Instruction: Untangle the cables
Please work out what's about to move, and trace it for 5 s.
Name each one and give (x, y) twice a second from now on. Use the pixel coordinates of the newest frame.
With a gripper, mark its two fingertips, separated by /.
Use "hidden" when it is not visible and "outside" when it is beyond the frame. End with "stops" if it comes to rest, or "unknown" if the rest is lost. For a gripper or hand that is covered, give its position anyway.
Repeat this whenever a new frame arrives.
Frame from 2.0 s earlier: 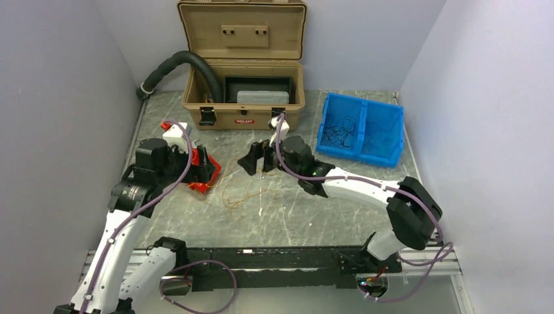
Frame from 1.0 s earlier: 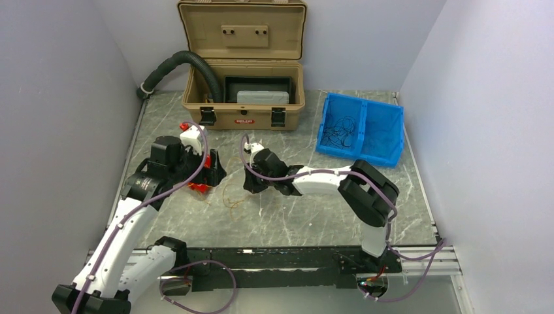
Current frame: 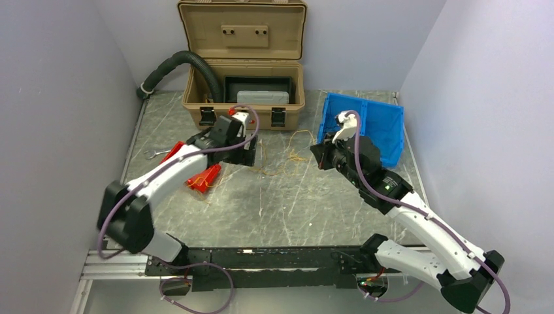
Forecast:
thin yellow cable: (265, 167) (264, 168) (263, 169) (260, 169) (228, 151) (227, 141) (232, 133) (227, 138) (214, 148) (196, 156) (193, 158)
thin yellow cable: (297, 152) (306, 153) (310, 152) (313, 152) (307, 154) (306, 154) (306, 154) (306, 154) (303, 154) stops
robot's left gripper: (229, 157)/(253, 161) (238, 170)/(260, 172) (248, 167)/(258, 167) (246, 160)/(246, 160) (217, 139)/(217, 139) (217, 116)/(217, 116) (220, 107)/(220, 107) (222, 106)/(222, 106) (203, 128)/(203, 128) (177, 139)/(177, 139) (160, 136)/(160, 136)
robot's right gripper: (312, 147)/(312, 147) (320, 145)/(320, 145) (323, 145)/(324, 145) (326, 148)/(326, 148) (318, 148)/(318, 148) (318, 148)/(318, 148) (318, 147)/(318, 147) (318, 147)/(318, 147) (315, 148)/(315, 148) stops

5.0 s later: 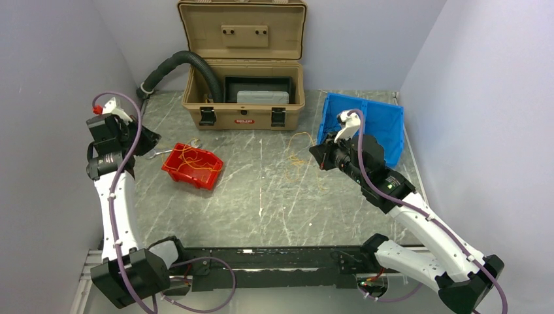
thin yellow cable: (193, 158) (192, 159) (194, 163) (196, 168) (198, 172) (197, 167) stops
thin yellow cable: (299, 154) (299, 154) (300, 153) (301, 152) (300, 151) (292, 153) (259, 150) (285, 141) (311, 143) stops
robot's left gripper: (159, 136)/(159, 136) (163, 143)/(163, 143) (176, 159)/(176, 159) (183, 161)/(183, 161) (185, 173)/(193, 173) (173, 154)/(200, 150) (196, 169)/(216, 161) (216, 187)/(233, 174) (220, 181)/(233, 169) (212, 179)/(221, 169) (215, 180)/(220, 175)
robot's right gripper: (311, 148)/(311, 148) (311, 148)/(311, 148) (311, 146)/(311, 146) (313, 145)/(314, 145) (313, 144)/(314, 144) (304, 147)/(304, 147) (270, 142)/(270, 142) (302, 133)/(302, 133) (327, 138)/(327, 138) stops

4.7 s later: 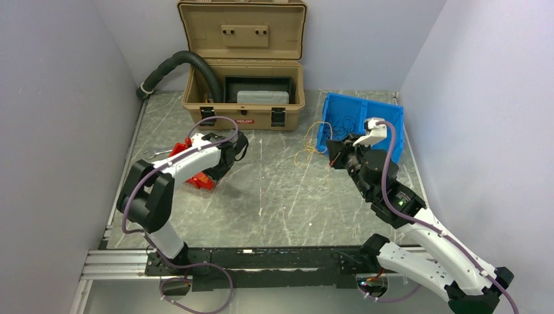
thin yellow cable: (313, 145) (313, 145) (313, 145) (313, 145) (299, 149) (238, 143) (185, 131) (161, 132) (184, 161) stops
robot's left gripper: (212, 179)/(220, 170) (216, 178)/(217, 176) (208, 170)/(208, 170) (191, 168)/(191, 168) (180, 168)/(196, 153) (157, 157)/(180, 138) (129, 163)/(157, 144) (113, 170)/(143, 150) (114, 173)/(144, 154) (116, 174)/(147, 156) (123, 172)/(154, 157)
robot's right gripper: (328, 140)/(328, 140) (329, 140)/(329, 140) (329, 140)/(329, 140) (329, 140)/(329, 140) (317, 143)/(317, 143) (255, 138)/(255, 138) (198, 126)/(198, 126) (173, 129)/(173, 129) (196, 152)/(197, 152) (197, 152)/(197, 152) (197, 168)/(197, 168)

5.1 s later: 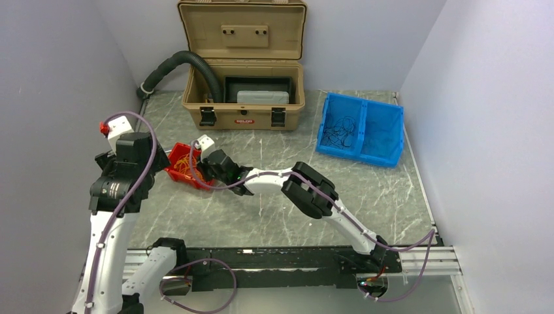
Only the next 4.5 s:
robot's left gripper: (126, 172)/(156, 157) (127, 171)/(157, 157) (125, 172)/(156, 157) (124, 172)/(155, 157) (125, 171)/(156, 157) (125, 171)/(156, 157) (151, 160)/(181, 151) (201, 157)/(227, 154) (215, 172)/(239, 172) (205, 168)/(230, 170)
robot's right gripper: (198, 168)/(198, 168) (200, 162)/(205, 159) (190, 155)/(198, 150) (185, 166)/(192, 161) (189, 164)/(189, 164) (194, 168)/(198, 165) (199, 147)/(218, 133) (289, 135)/(311, 132) (342, 150)/(365, 155) (351, 159)/(375, 165)

